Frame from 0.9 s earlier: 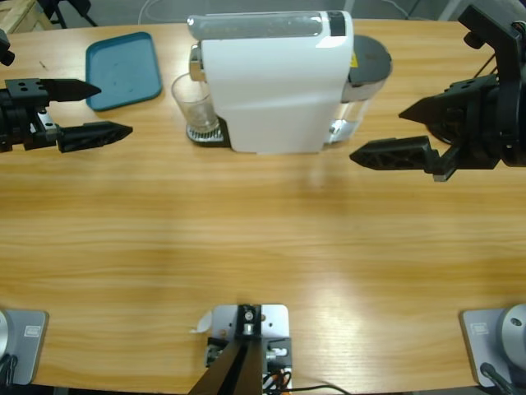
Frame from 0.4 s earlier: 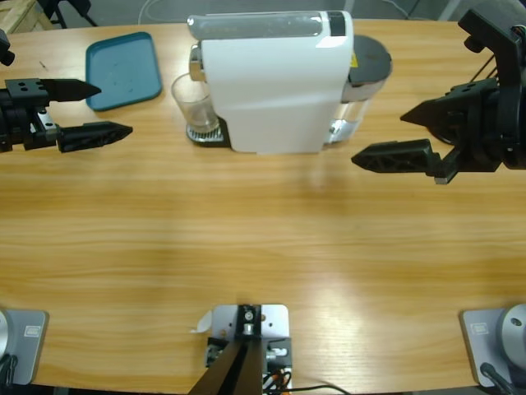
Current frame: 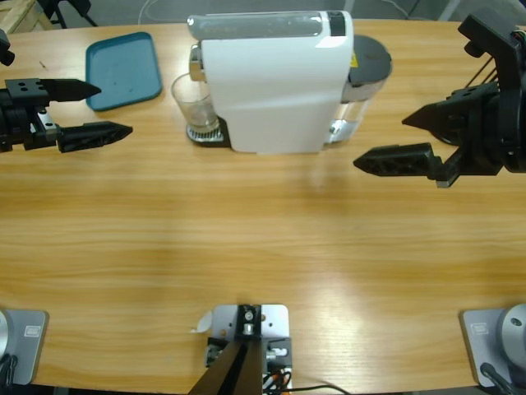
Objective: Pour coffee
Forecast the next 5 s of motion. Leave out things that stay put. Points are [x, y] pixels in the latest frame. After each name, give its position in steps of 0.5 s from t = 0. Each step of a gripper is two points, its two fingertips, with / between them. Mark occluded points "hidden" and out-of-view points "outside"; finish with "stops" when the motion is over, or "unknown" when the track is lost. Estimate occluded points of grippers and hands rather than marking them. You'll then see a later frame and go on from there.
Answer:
clear glass cup: [195, 104] [195, 104] [195, 104] [195, 104] [195, 104] [195, 104] [195, 104] [194, 102] [193, 100] [194, 101] [173, 101]
robot's left gripper: [76, 82]/[105, 123] [69, 70]/[95, 114] [117, 60]/[132, 101] [141, 59]/[151, 98] [162, 58]/[171, 97] [173, 60]/[182, 99] [176, 63]/[187, 102] [178, 65]/[191, 104] [182, 72]/[189, 92] [190, 84]/[190, 84] [159, 85]/[159, 85]
robot's right gripper: [382, 160]/[427, 121] [385, 167]/[429, 128] [389, 180]/[432, 141] [384, 183]/[427, 145] [388, 168]/[432, 134] [393, 164]/[438, 131] [393, 162]/[438, 130] [390, 152]/[434, 121] [386, 153]/[430, 122] stops

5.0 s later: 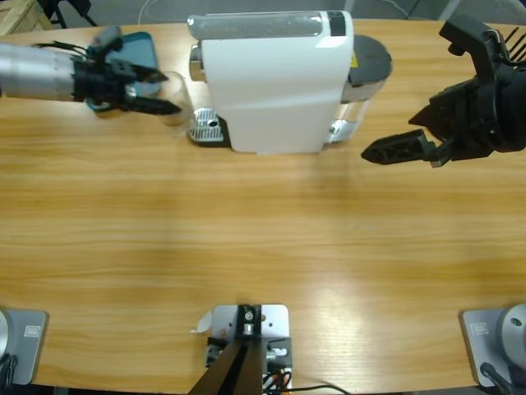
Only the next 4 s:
clear glass cup: [173, 101] [103, 45] [101, 41] [107, 47] stops
robot's left gripper: [159, 85]/[159, 85] [73, 23]/[73, 23] [90, 27]/[90, 27] [96, 31]/[96, 31] [97, 35]/[97, 35] [80, 35]/[117, 42] [83, 39]/[120, 46] [22, 12]/[67, 20] [23, 111]/[40, 153]
robot's right gripper: [386, 151]/[430, 120] [388, 151]/[432, 120] [385, 149]/[430, 118] [384, 137]/[429, 110] [381, 138]/[426, 111] [383, 145]/[427, 118] [385, 157]/[428, 129] [417, 179]/[458, 141] [485, 218]/[520, 165]

